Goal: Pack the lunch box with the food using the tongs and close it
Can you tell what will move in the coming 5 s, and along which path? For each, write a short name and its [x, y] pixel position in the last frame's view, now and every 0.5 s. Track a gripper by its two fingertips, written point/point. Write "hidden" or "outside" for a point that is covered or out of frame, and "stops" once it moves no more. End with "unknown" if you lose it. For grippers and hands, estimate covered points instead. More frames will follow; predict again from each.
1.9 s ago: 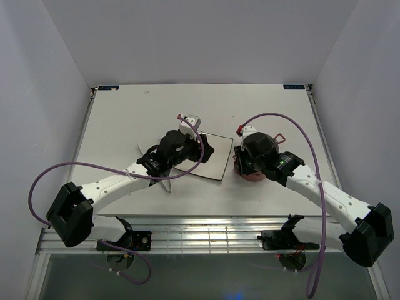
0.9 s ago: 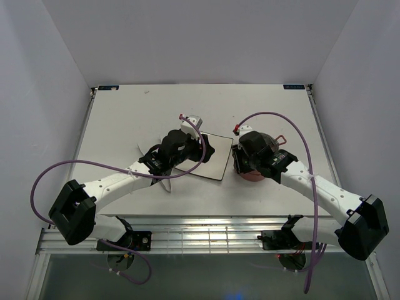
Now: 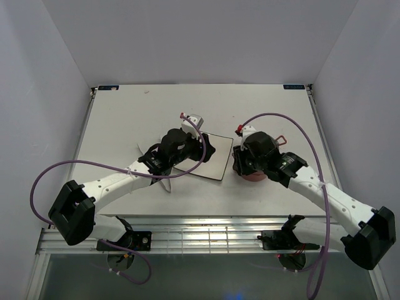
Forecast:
red round lunch box with lid: [256, 157] [256, 157] [264, 154] [264, 154] [264, 154] stops
robot's left gripper: [203, 144]/[215, 149] [220, 147]/[229, 154] [226, 157]/[233, 163] [231, 154]/[238, 160] [238, 154]/[245, 161] [238, 157]/[245, 162] [237, 150]/[245, 156] [232, 147]/[241, 153] [219, 139]/[230, 146] [212, 134]/[223, 141] [213, 136]/[225, 143]
robot's right gripper: [233, 167]/[238, 165] [244, 150]/[249, 149] [254, 151]/[258, 150] [255, 149]/[260, 148] [262, 146]/[269, 146] [260, 148]/[266, 149] [258, 147]/[264, 147] [261, 152]/[267, 152] [256, 164]/[257, 164] [250, 160]/[251, 160] [250, 160]/[252, 160]

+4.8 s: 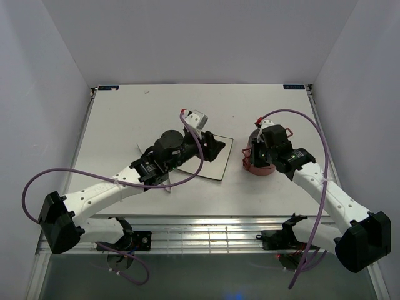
robot's left gripper: [213, 136]/[225, 143] [230, 142]/[233, 144] [242, 156]/[242, 156] [241, 158]/[241, 158] [246, 140]/[246, 140] [246, 158]/[246, 158] [249, 158]/[249, 158] [249, 156]/[249, 156] [242, 150]/[242, 150] [260, 126]/[263, 130] [268, 134]/[271, 139]
robot's right gripper: [249, 159]/[251, 159] [261, 151]/[263, 151] [271, 143]/[273, 143] [271, 144]/[273, 144] [271, 144]/[273, 144] [270, 144]/[272, 144] [270, 144]/[272, 144] [269, 143]/[271, 143] [273, 146]/[276, 146] [288, 133]/[292, 134] [296, 132]/[300, 133]

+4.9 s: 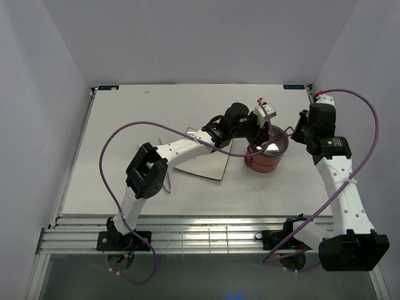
red round lunch box with lid: [266, 149] [266, 149] [266, 149] [266, 149] [266, 149] [266, 149] [267, 148] [262, 146] [257, 145] stops
robot's left gripper: [268, 134]/[271, 139] [270, 137]/[273, 142] [270, 137]/[272, 142] [267, 137]/[269, 142] [268, 137]/[270, 141] [267, 136]/[270, 141] [267, 136]/[269, 140] [261, 135]/[263, 140] [258, 133]/[260, 138] [250, 130]/[256, 140] [230, 129]/[238, 136]
robot's right gripper: [295, 132]/[300, 133] [294, 129]/[298, 130] [299, 129]/[299, 129] [288, 142]/[289, 142] [294, 129]/[294, 129] [290, 141]/[290, 141] [303, 141]/[303, 141] [279, 139]/[279, 139] [284, 145]/[284, 145] [283, 115]/[297, 113] [264, 129]/[272, 119]

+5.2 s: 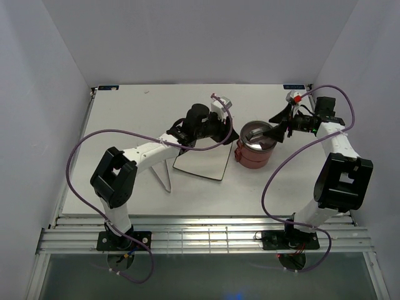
robot's left gripper: [230, 131]/[238, 136] [232, 138]/[239, 142] [232, 129]/[240, 133] [223, 124]/[232, 127] [222, 121]/[230, 123] [233, 117]/[236, 118] [236, 123]/[236, 123] [244, 132]/[244, 132] [242, 134]/[242, 134] [242, 132]/[242, 132] [240, 129]/[240, 129]
robot's right gripper: [263, 132]/[269, 120] [262, 133]/[265, 125] [267, 134]/[272, 130] [261, 137]/[271, 128] [250, 128]/[258, 120] [255, 131]/[259, 127] [255, 131]/[259, 128] [255, 131]/[259, 128] [256, 132]/[259, 128] [256, 132]/[260, 128] [255, 134]/[263, 128]

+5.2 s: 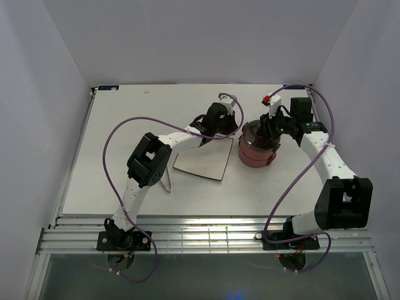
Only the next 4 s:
robot's left gripper: [237, 127]/[237, 127] [241, 135]/[241, 135] [241, 140]/[241, 140] [240, 135]/[240, 135] [232, 129]/[232, 129] [244, 151]/[244, 151] [242, 144]/[242, 144] [240, 130]/[244, 131] [249, 120]/[255, 124]
robot's right gripper: [258, 133]/[263, 129] [258, 133]/[262, 129] [259, 134]/[263, 130] [259, 133]/[263, 130] [259, 133]/[264, 130] [263, 133]/[267, 130] [263, 133]/[267, 130] [256, 137]/[268, 129] [265, 124]/[282, 122]

